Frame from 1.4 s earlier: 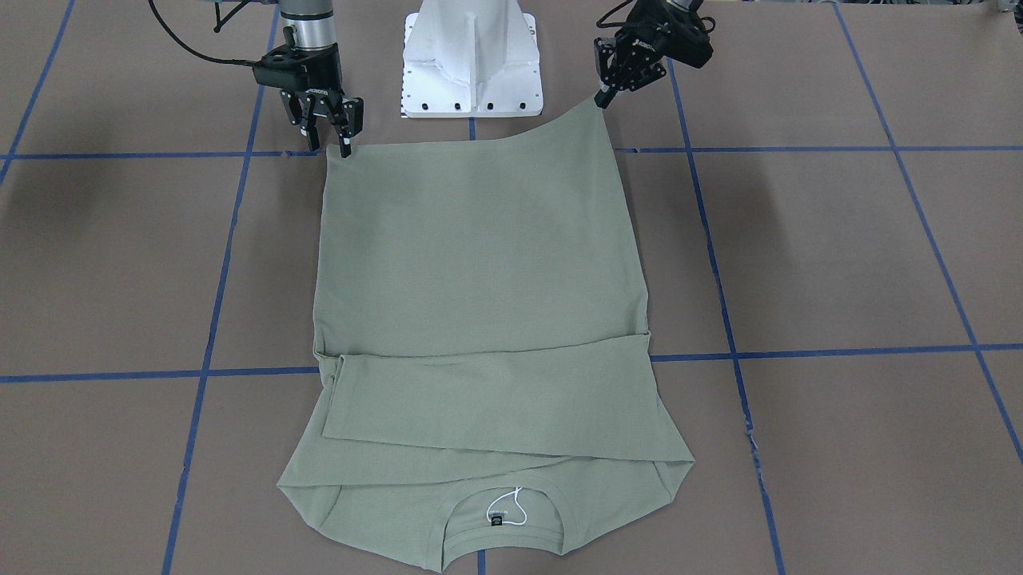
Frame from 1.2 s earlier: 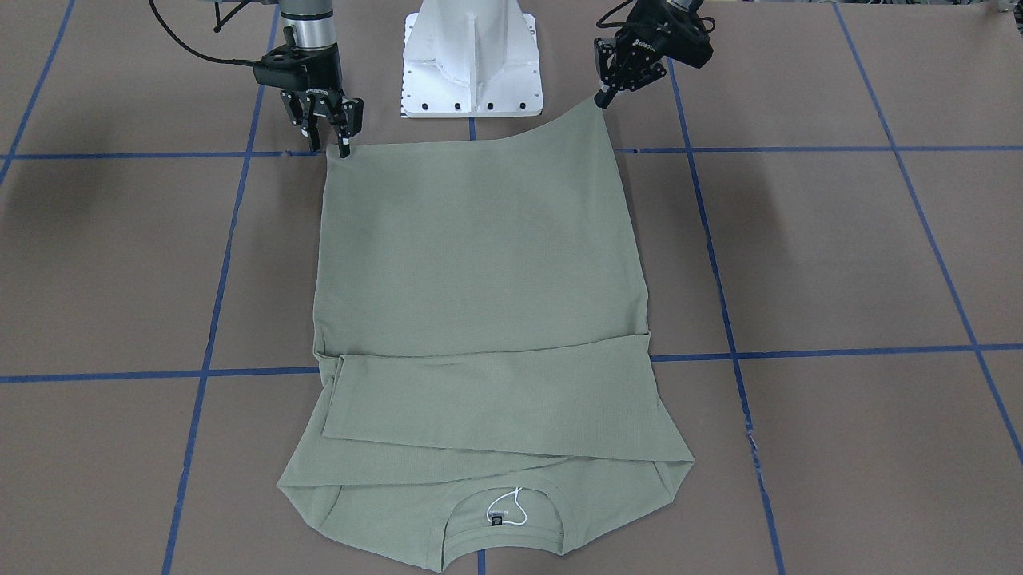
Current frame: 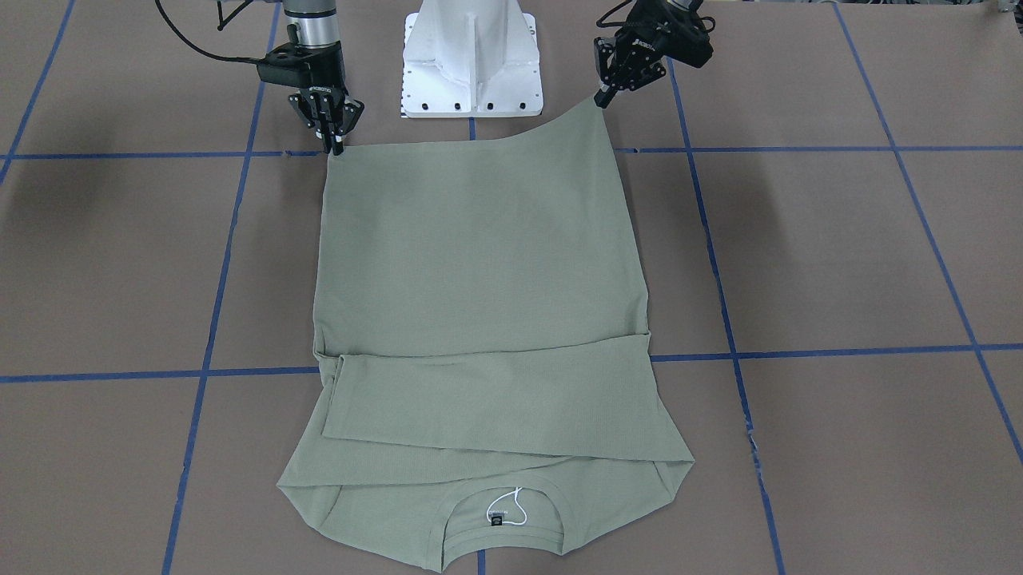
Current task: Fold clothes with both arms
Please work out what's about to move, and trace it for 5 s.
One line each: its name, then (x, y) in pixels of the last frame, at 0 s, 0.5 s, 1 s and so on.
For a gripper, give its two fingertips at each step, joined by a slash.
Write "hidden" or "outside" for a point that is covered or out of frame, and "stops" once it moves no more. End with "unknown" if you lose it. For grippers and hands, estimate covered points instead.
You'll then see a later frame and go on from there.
green T-shirt: (484, 342) (482, 294) (479, 247) (482, 256) (489, 314) (491, 320) (494, 326) stops
robot's left gripper: (599, 106)/(598, 105) (601, 69)/(600, 69) outside (614, 76)/(612, 76) (663, 223)/(661, 223) (670, 326)/(669, 326) (679, 376)/(678, 376) (683, 379)/(682, 379) (694, 375)/(672, 373) (706, 292)/(650, 277) (665, 240)/(617, 227)
robot's right gripper: (336, 154)/(334, 154) (323, 113)/(322, 113) (292, 34)/(291, 33) (297, 62)/(295, 62) (331, 206)/(329, 206) (352, 324)/(350, 323) (340, 383)/(338, 382) (315, 402)/(313, 401) (324, 403)/(303, 396) (331, 378)/(264, 367) (329, 373)/(262, 363)

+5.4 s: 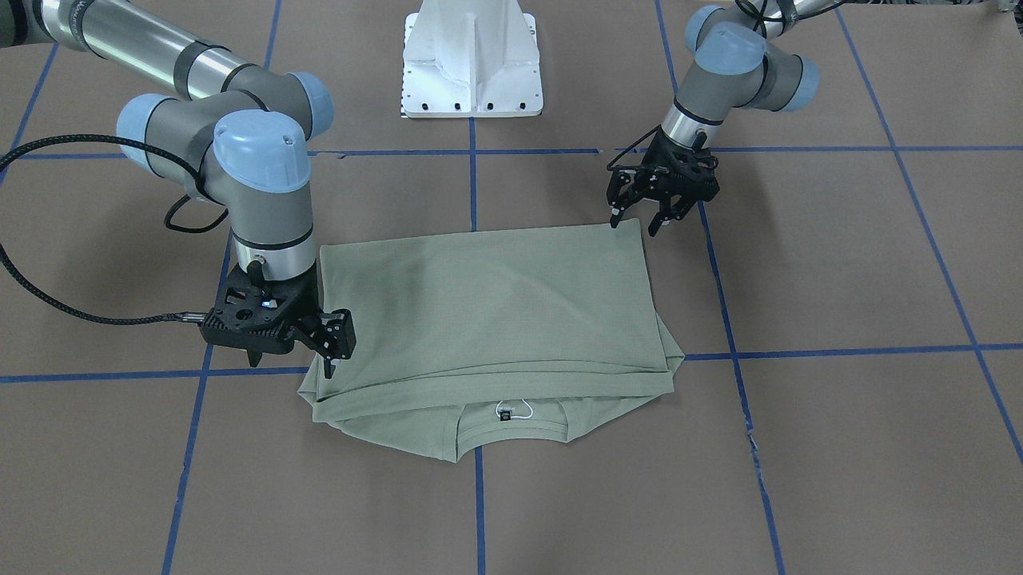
green T-shirt: (496, 332) (501, 332) (506, 331) (526, 340) (596, 383) (620, 398) (636, 409) (646, 415) stops
robot's left gripper: (649, 234)/(613, 226) (636, 233)/(621, 230) (640, 233)/(639, 232) (742, 302)/(741, 302) (808, 438)/(806, 438) (856, 514)/(849, 512) (871, 489)/(805, 471) (831, 420)/(763, 400) (812, 405)/(747, 386) stops
robot's right gripper: (329, 373)/(262, 363) (329, 373)/(262, 363) (329, 373)/(262, 362) (331, 371)/(264, 361) (341, 363)/(274, 354) (357, 351)/(291, 342) (430, 346)/(367, 334) (508, 365)/(450, 355) (511, 356)/(474, 350) (509, 347)/(479, 343) (507, 346)/(484, 342)

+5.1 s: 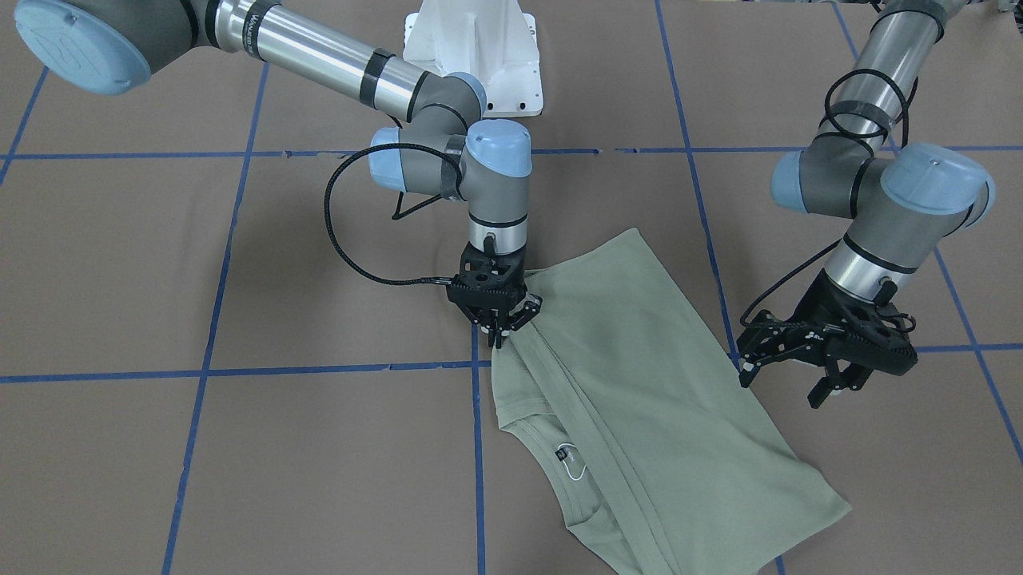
green T-shirt: (646, 415) (610, 400) (574, 383) (544, 356) (515, 329) stops
robot's right gripper: (501, 345)/(492, 343) (487, 340)/(486, 340) (429, 270)/(428, 270) (405, 199)/(404, 199) (407, 186)/(405, 186) (432, 197)/(387, 194) (471, 221)/(418, 221) (459, 217)/(421, 220) (444, 185)/(416, 190) (434, 178)/(412, 181) (423, 179)/(423, 179)

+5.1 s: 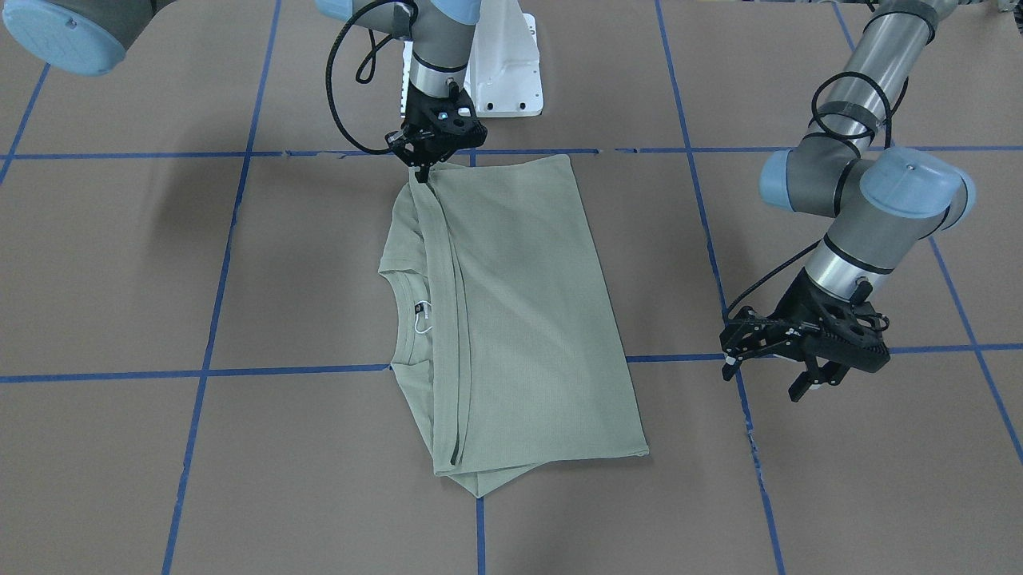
robot's left gripper: (788, 397)/(727, 377) (786, 396)/(725, 376) (786, 396)/(725, 376) (785, 395)/(724, 375) (785, 395)/(724, 375) (782, 394)/(721, 375) (780, 394)/(720, 374) (780, 394)/(720, 374) (774, 391)/(714, 370) (731, 320)/(673, 300) (653, 173)/(603, 158)
robot's right gripper: (421, 179)/(421, 179) (395, 173)/(395, 173) (405, 173)/(384, 173) (436, 183)/(384, 184) (443, 192)/(409, 194) (425, 197)/(424, 197) (406, 194)/(405, 194) (388, 188)/(385, 188) (420, 201)/(380, 200) (424, 208)/(368, 213) (380, 190)/(329, 191)

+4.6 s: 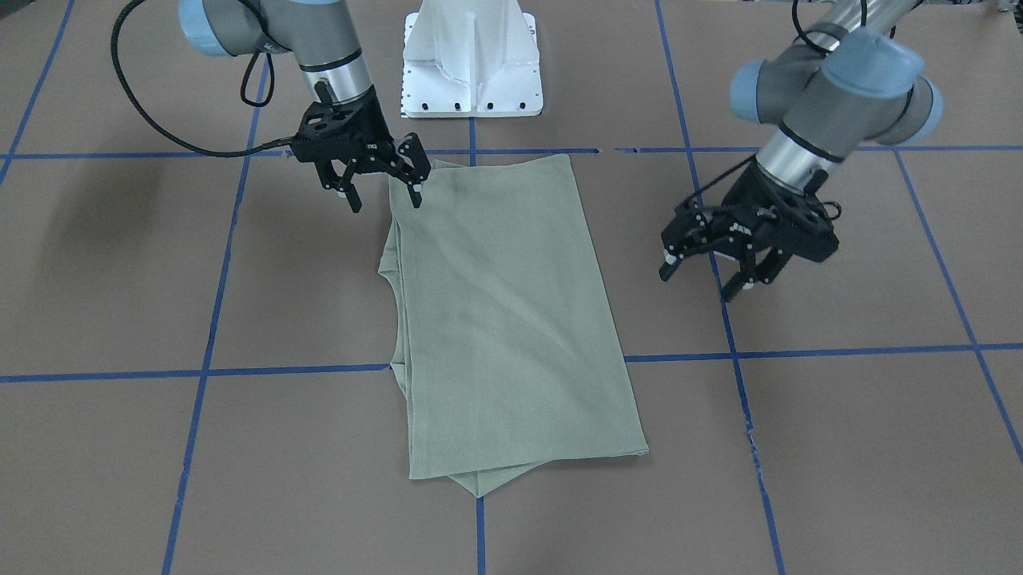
robot's left gripper: (721, 297)/(664, 277) (636, 161)/(589, 148) (593, 147)/(552, 145) (581, 162)/(545, 164) (576, 167)/(543, 169) (575, 166)/(542, 168) (572, 161)/(539, 163) (568, 162)/(539, 164) (553, 166)/(551, 166) (543, 150)/(541, 150) (540, 145)/(538, 145)
robot's right gripper: (416, 206)/(361, 211) (378, 189)/(328, 190) (365, 192)/(317, 193) (363, 194)/(316, 195) (362, 196)/(315, 197) (362, 198)/(315, 198) (362, 198)/(315, 198) (363, 197)/(316, 198) (369, 201)/(325, 199) (388, 207)/(348, 197) (423, 205)/(385, 192)

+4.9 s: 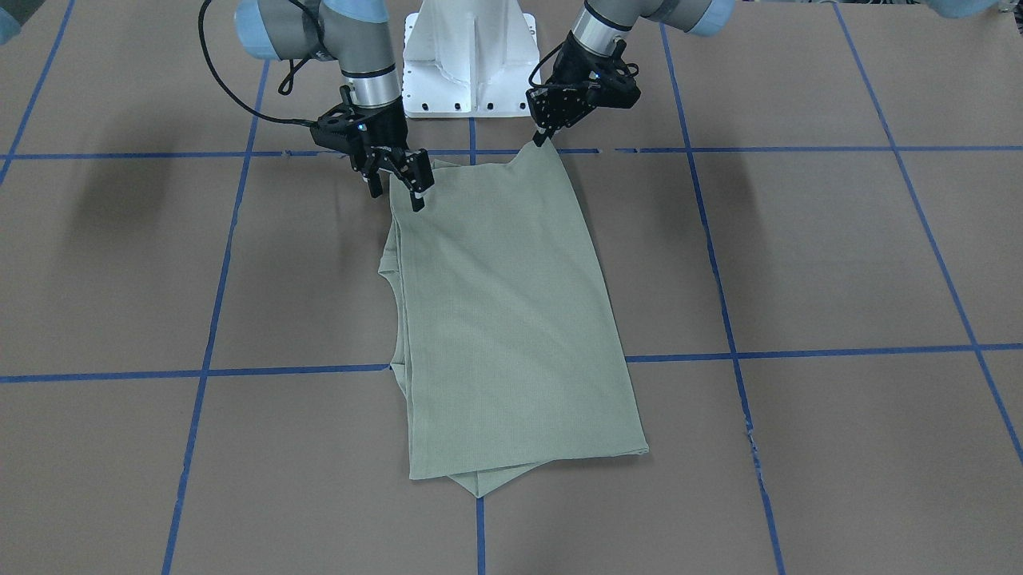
green T-shirt: (507, 321) (507, 321) (508, 321) (508, 321) (504, 283) (500, 244) (498, 227) (501, 237) (505, 262) (508, 275) (509, 279)
robot's left gripper: (540, 145)/(538, 145) (541, 146)/(539, 146) (543, 147)/(541, 147) (543, 146)/(541, 146) (540, 144)/(538, 144) (540, 98)/(538, 98) (558, 38)/(556, 37) (558, 126)/(555, 125) (582, 212)/(579, 212) (595, 277)/(592, 277) (604, 299)/(601, 299)
robot's right gripper: (419, 209)/(380, 197) (429, 196)/(391, 183) (430, 193)/(395, 182) (422, 196)/(408, 191) (424, 199)/(421, 198) (415, 157)/(412, 156) (407, 87)/(404, 86) (429, 155)/(425, 154) (444, 238)/(441, 237) (459, 288)/(455, 286) (454, 320)/(451, 318)

